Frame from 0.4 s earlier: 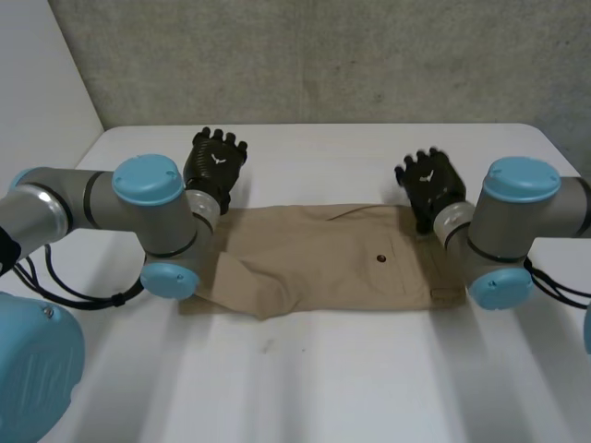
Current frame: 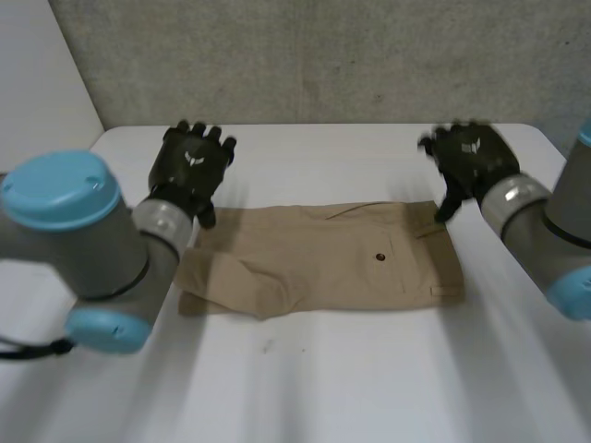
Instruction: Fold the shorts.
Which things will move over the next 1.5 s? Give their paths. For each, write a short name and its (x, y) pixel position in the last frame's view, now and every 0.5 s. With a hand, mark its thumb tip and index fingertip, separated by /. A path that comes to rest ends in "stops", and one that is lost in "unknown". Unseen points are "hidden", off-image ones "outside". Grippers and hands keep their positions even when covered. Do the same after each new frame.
tan shorts: (324, 258) (324, 258) (366, 264) (343, 264)
left robot hand: (208, 223)/(231, 142) (199, 305)/(212, 229) (168, 270)/(180, 182) (172, 237)/(182, 141)
right robot hand: (440, 218)/(422, 143) (457, 306)/(440, 258) (522, 270)/(510, 243) (372, 282)/(361, 271)

